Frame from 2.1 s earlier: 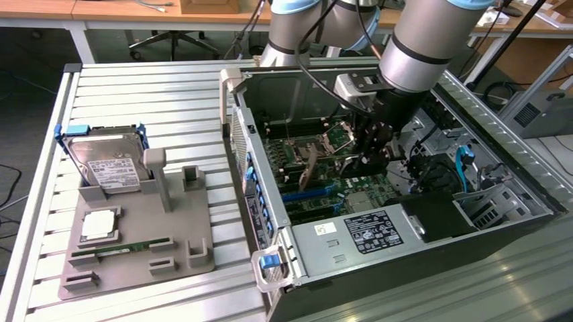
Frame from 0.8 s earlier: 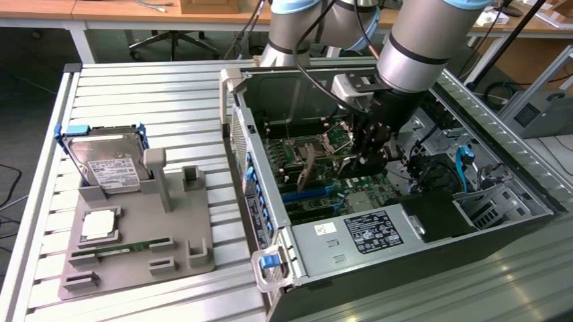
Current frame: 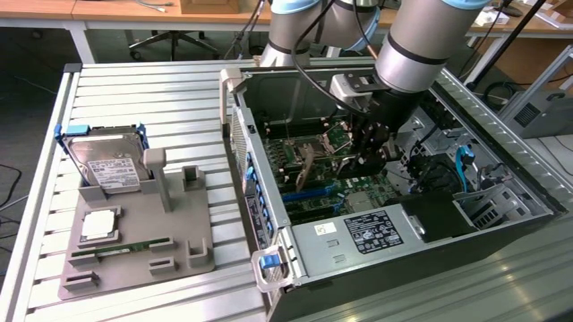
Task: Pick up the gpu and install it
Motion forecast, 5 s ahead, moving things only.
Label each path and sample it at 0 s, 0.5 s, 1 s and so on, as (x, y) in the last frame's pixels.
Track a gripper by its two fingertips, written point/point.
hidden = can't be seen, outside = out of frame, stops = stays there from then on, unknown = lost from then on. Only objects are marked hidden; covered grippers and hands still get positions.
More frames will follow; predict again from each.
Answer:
graphics card with metal bracket: (339, 165) (338, 165) (337, 165) (336, 165) (335, 165) (334, 165) (333, 165) (331, 165) stops
gripper: (352, 158)/(355, 165) (351, 158)/(354, 165) (350, 158)/(353, 166) (349, 158)/(353, 166) (348, 158)/(352, 166) (347, 158)/(351, 166) (346, 158)/(350, 166) (344, 159)/(348, 167) stops

